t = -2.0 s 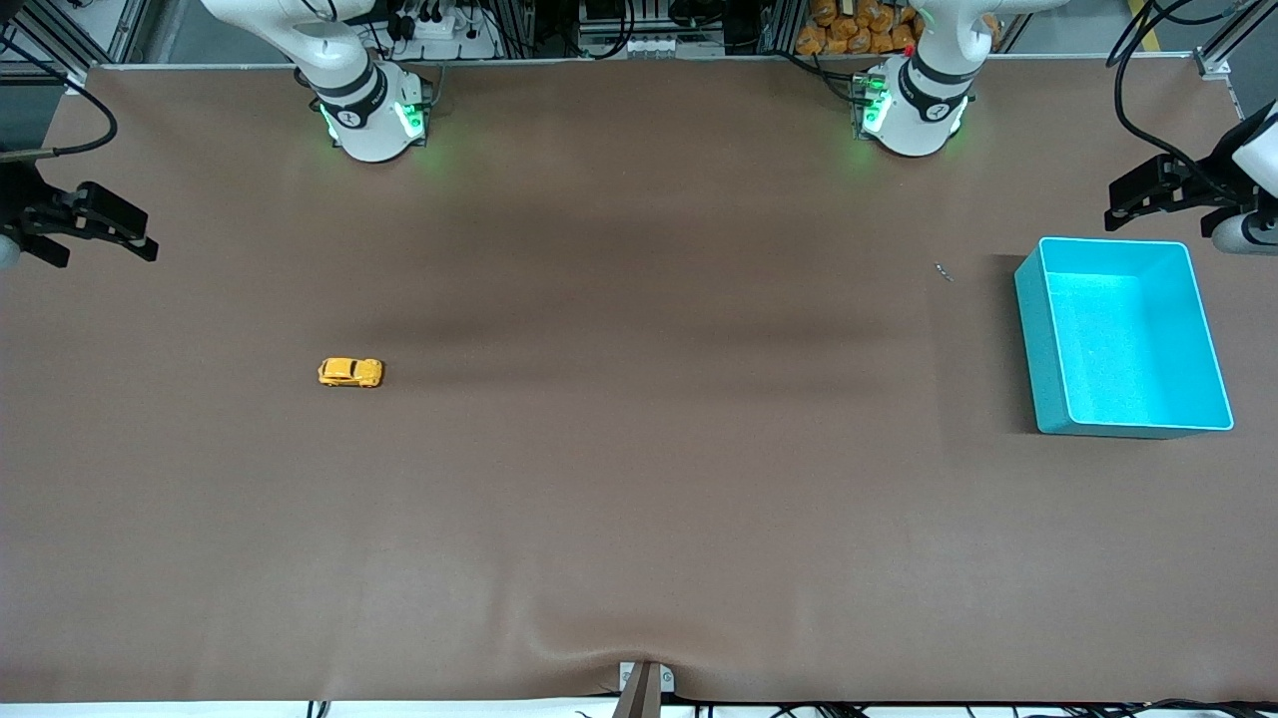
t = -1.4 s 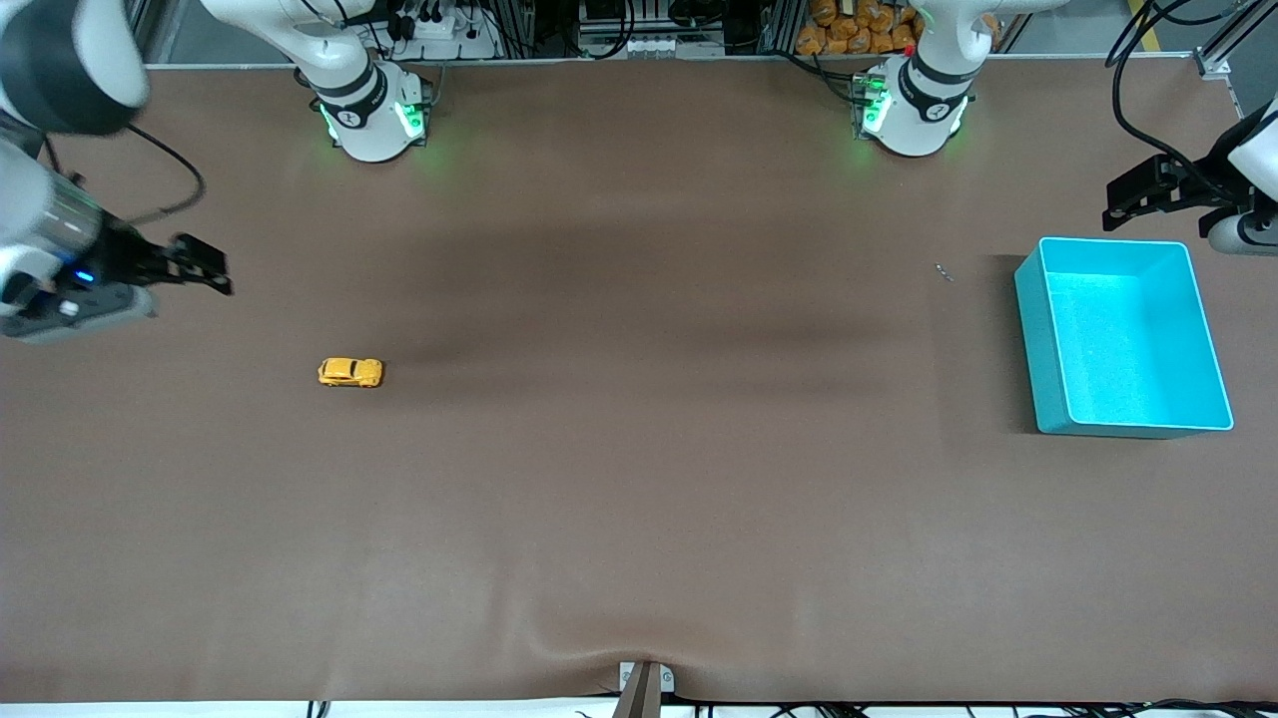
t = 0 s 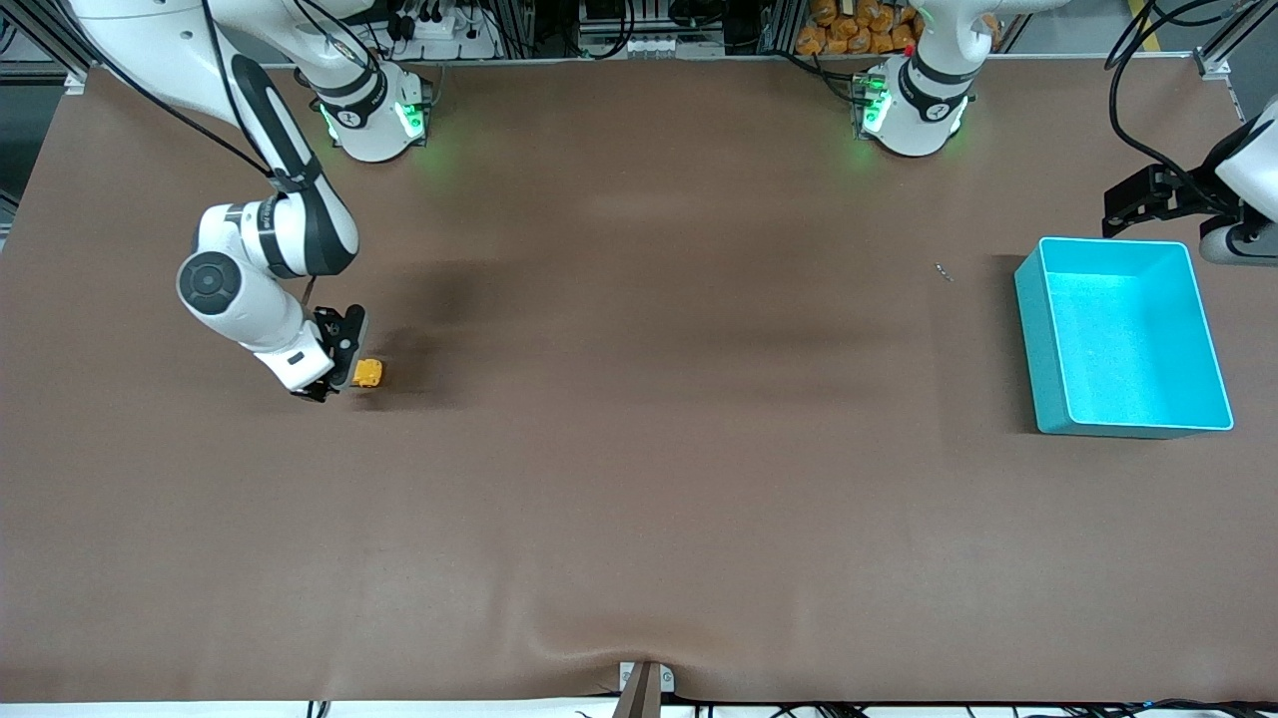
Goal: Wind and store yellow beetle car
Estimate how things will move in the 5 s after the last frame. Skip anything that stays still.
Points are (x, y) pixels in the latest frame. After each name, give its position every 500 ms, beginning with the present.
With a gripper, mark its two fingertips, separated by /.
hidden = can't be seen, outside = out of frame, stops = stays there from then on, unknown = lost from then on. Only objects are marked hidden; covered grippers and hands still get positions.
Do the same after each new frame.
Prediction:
yellow beetle toy car: (351, 371) (351, 371) (351, 371) (351, 371) (354, 371) (361, 371) (357, 371) (342, 371) (325, 371) (311, 371) (287, 371)
robot's right gripper: (332, 391)/(344, 349) (339, 388)/(345, 352) (346, 391)/(351, 357) (350, 385)/(353, 363) (352, 385)/(355, 362) (362, 384)/(365, 361) (356, 384)/(359, 361) (344, 384)/(347, 362) (323, 384)/(327, 362) (308, 384)/(312, 361) (284, 384)/(287, 362)

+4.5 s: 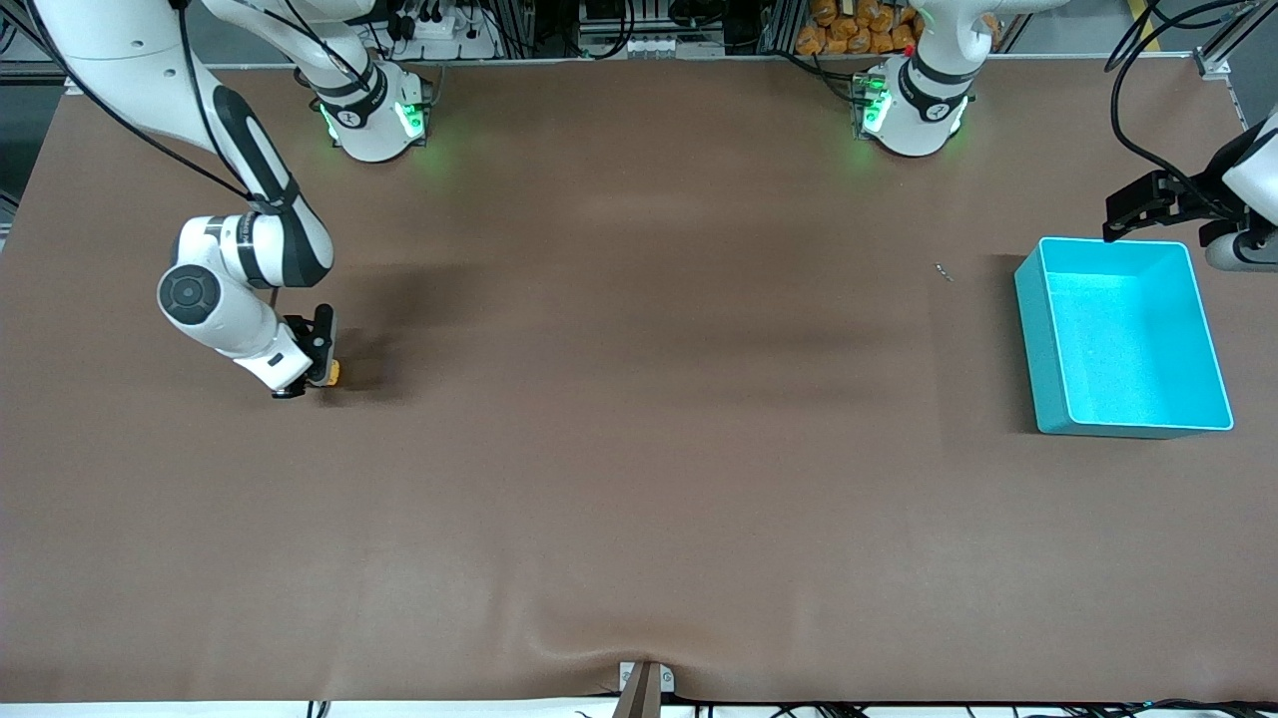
yellow beetle toy car: (310, 371) (285, 371) (261, 371) (244, 371) (326, 370) (523, 369) (720, 368) (867, 362) (935, 349) (977, 341) (977, 341)
robot's left gripper: (1110, 234)/(1198, 237) (1110, 234)/(1198, 237) (1111, 235)/(1199, 238) (1115, 236)/(1204, 239) (1115, 236)/(1204, 239) (1115, 236)/(1204, 239) (1115, 236)/(1204, 239) (1113, 238)/(1201, 241) (1102, 270)/(1185, 267) (1024, 355)/(1078, 323) (983, 364)/(1016, 322)
robot's right gripper: (307, 384)/(310, 361) (282, 384)/(286, 362) (261, 383)/(265, 361) (240, 383)/(244, 360) (231, 386)/(236, 357) (201, 399)/(208, 348) (205, 402)/(219, 350) (214, 405)/(233, 352) (188, 411)/(220, 358) (162, 415)/(213, 364) (123, 381)/(183, 339)

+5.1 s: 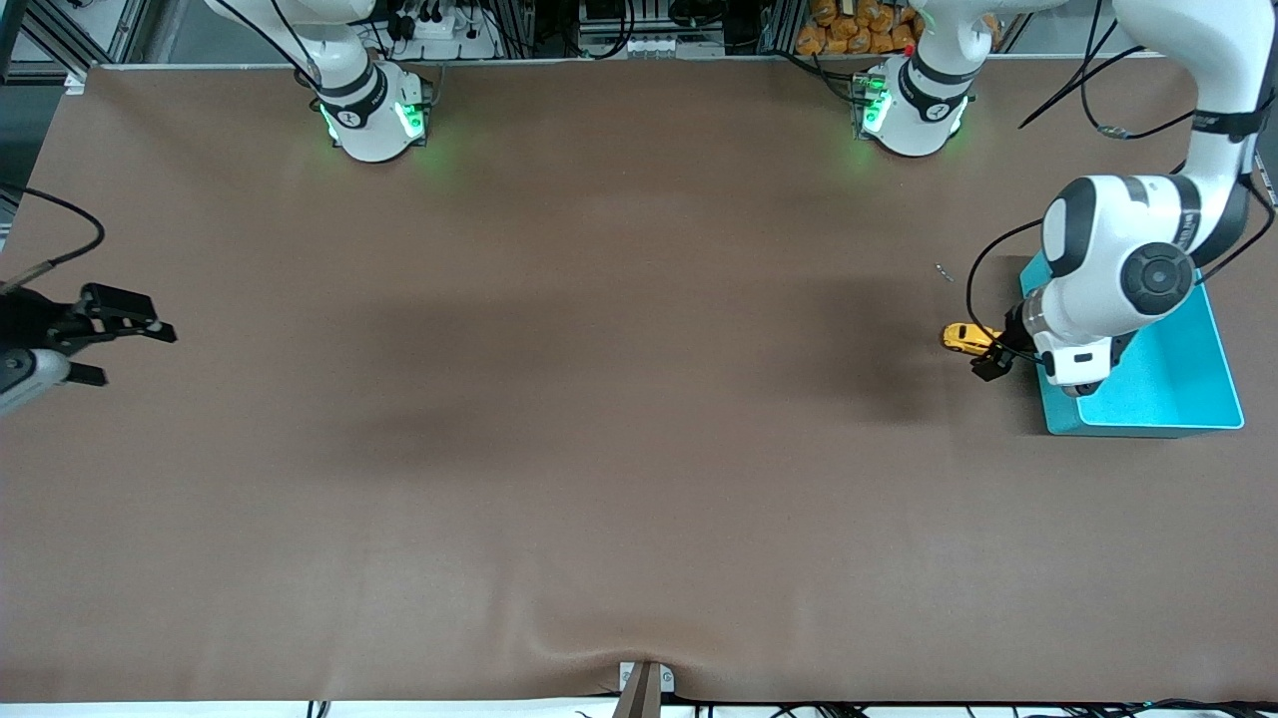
yellow beetle toy car: (977, 341) (977, 341) (977, 341) (977, 341) (984, 347) (1021, 336) (1106, 297) (1124, 318) (1130, 332) (1121, 337) (1109, 342)
robot's left gripper: (978, 364)/(1009, 320) (970, 372)/(986, 325) (972, 375)/(985, 327) (970, 371)/(982, 327) (973, 365)/(979, 339) (1012, 355)/(1018, 327) (1099, 314)/(1119, 290) (1136, 321)/(1166, 308) (1110, 338)/(1140, 329) (1106, 343)/(1137, 336) (1096, 346)/(1125, 339)
robot's right gripper: (109, 377)/(173, 336) (32, 312)/(116, 285) (22, 275)/(108, 265) (47, 262)/(129, 257) (45, 262)/(128, 258) (50, 255)/(132, 250) (46, 249)/(130, 244) (42, 253)/(128, 250) (44, 259)/(129, 255) stops

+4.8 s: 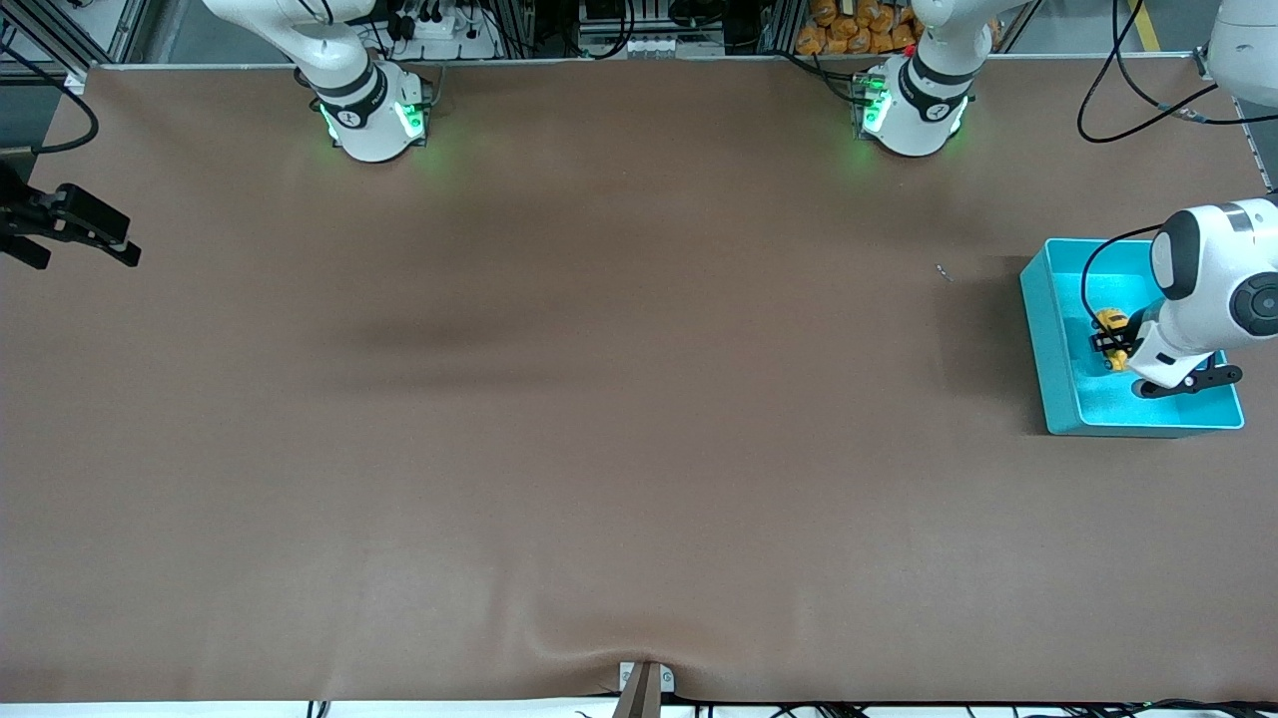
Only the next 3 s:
robot's left gripper: (1100, 345)/(1130, 338) (1091, 346)/(1122, 340) (1107, 364)/(1166, 351) (1178, 312)/(1255, 298) (1202, 273)/outside (1098, 235)/(1189, 242) unknown

